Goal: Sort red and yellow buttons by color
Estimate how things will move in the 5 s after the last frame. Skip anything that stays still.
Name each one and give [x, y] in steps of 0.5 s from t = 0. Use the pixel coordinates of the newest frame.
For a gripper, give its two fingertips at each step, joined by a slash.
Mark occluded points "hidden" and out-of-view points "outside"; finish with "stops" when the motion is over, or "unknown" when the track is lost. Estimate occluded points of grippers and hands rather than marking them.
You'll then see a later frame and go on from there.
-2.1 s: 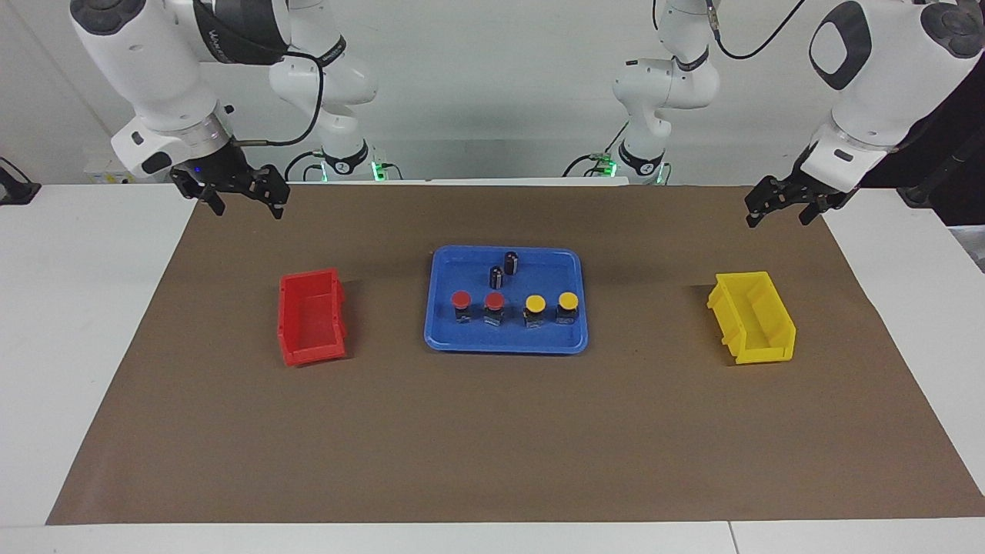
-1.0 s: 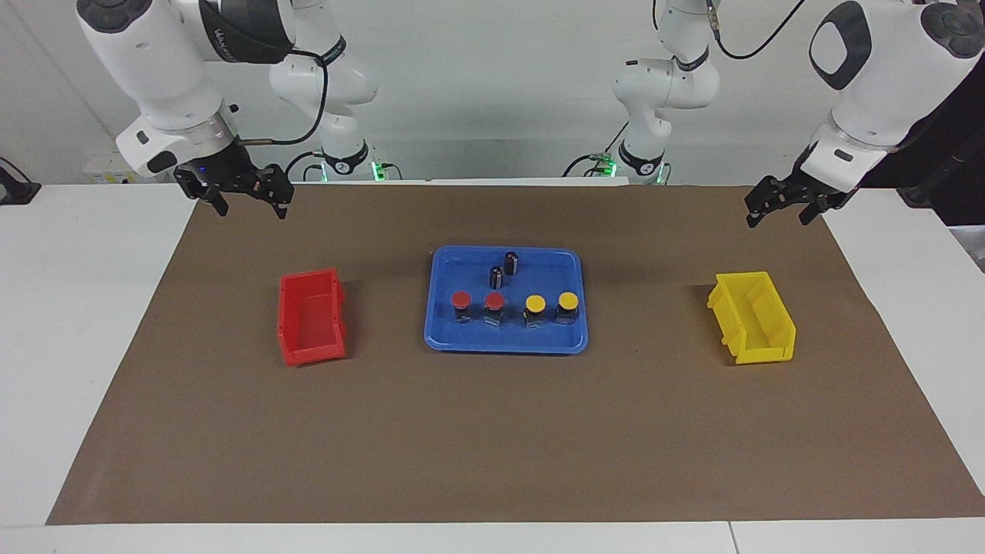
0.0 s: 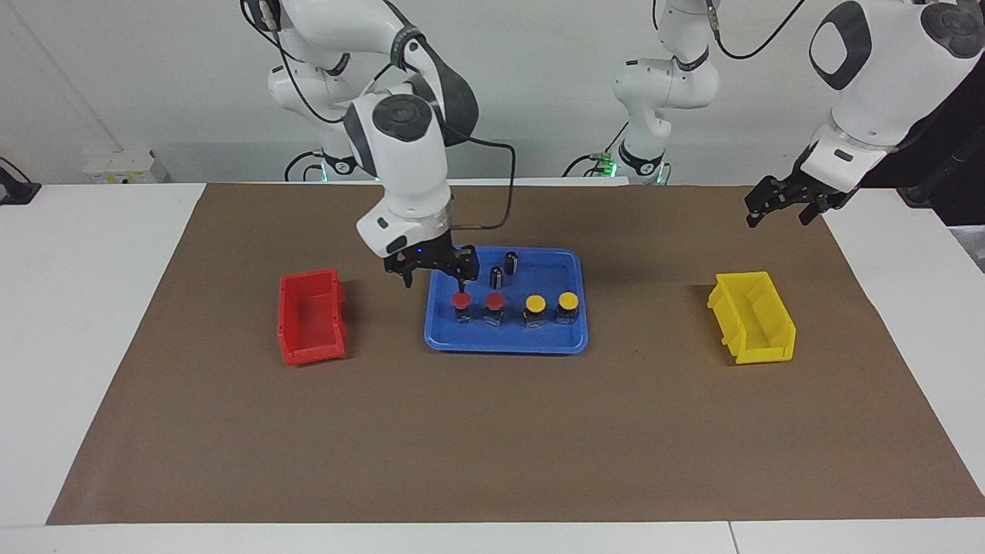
red button: [462, 306] [462, 306] [462, 306] [462, 306] [462, 306] [454, 304] [361, 287] [291, 285] [301, 297] [308, 298] [309, 299]
robot's left gripper: [754, 223]/[803, 220] [754, 223]/[803, 220] [753, 224]/[801, 221] [752, 224]/[800, 221] [749, 223]/[797, 220] [749, 225]/[796, 222] [646, 267]/[691, 263] [569, 302]/[611, 300] [554, 304]/[596, 303] [555, 306]/[584, 303] [560, 306]/[578, 304]
robot's right gripper: [407, 284]/[456, 288] [436, 295]/[480, 298] [436, 297]/[474, 297] [440, 303]/[474, 303] [444, 305]/[473, 304] [448, 305]/[467, 305] [329, 280]/[351, 278] [273, 286]/[294, 284] [290, 296]/[310, 294] [297, 298]/[316, 296] [296, 298]/[319, 296]

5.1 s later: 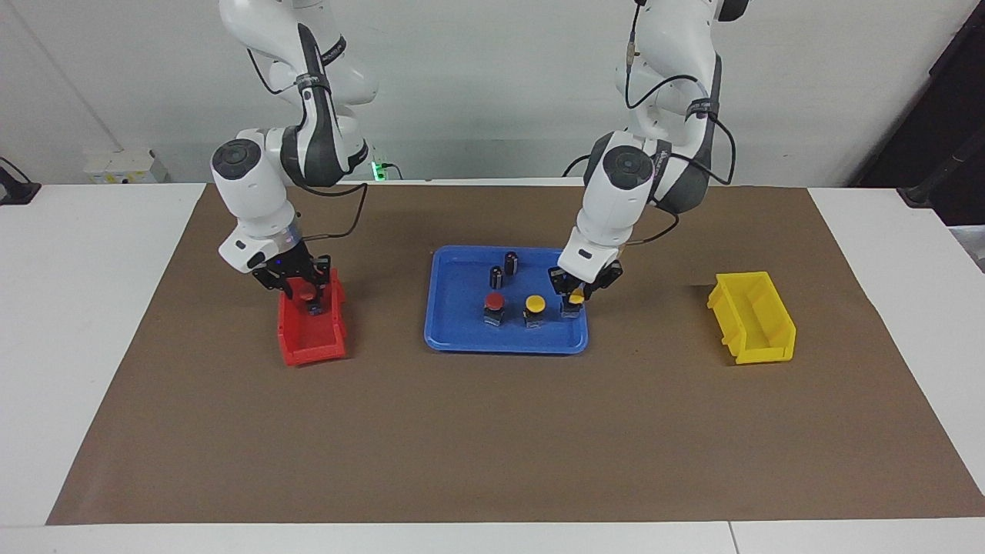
red button: [494, 309] [494, 309] [494, 309] [494, 309] [470, 308] [400, 306] [331, 303] [307, 309] [313, 321] stops
yellow button: [573, 303] [688, 294] [762, 292] [752, 300] stops
yellow button: [534, 311] [534, 311] [534, 311] [534, 311] [534, 311] [534, 311] [534, 311] [534, 311] [534, 311] [535, 311] [574, 309]
robot's left gripper: [564, 302]/[582, 300] [707, 282]/[726, 279] [764, 290]/[782, 288] [748, 298]/[765, 297] [741, 303]/[763, 301] [751, 293]/[778, 290] [640, 289]/[684, 283] [541, 297]/[584, 293] [519, 305]/[561, 302] [525, 308]/[543, 307] [561, 307]/[580, 304]
robot's right gripper: [293, 297]/[319, 295] [313, 290]/[347, 287] [457, 293]/[489, 294] [479, 305]/[510, 307] [482, 307]/[508, 308] [465, 305]/[484, 307] [302, 291]/[325, 289] [295, 314]/[317, 310] [301, 320]/[322, 316] [303, 325]/[323, 321] [295, 320]/[327, 314]

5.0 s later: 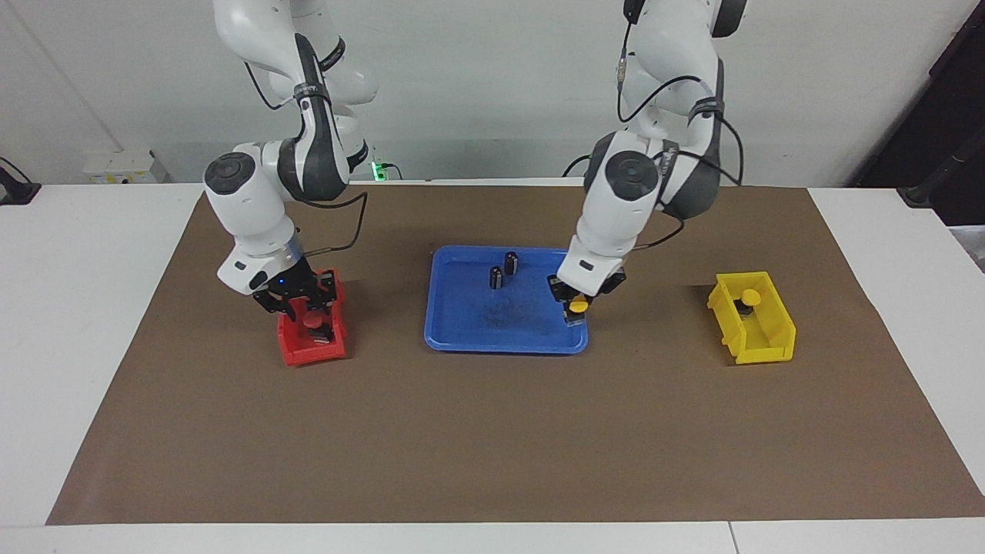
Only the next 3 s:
yellow button: [576, 309] [715, 305] [767, 314] [769, 325] [765, 334] stops
robot's left gripper: [567, 306]/[586, 303] [728, 300]/[748, 299] [774, 304]/[793, 302] [764, 320]/[782, 318] [758, 333]/[775, 331] [754, 331]/[780, 328] [771, 303]/[815, 299]
robot's right gripper: [294, 318]/[326, 312] [254, 248]/[306, 240] [226, 217]/[284, 209] [204, 211]/[263, 205] [183, 207]/[244, 204] stops

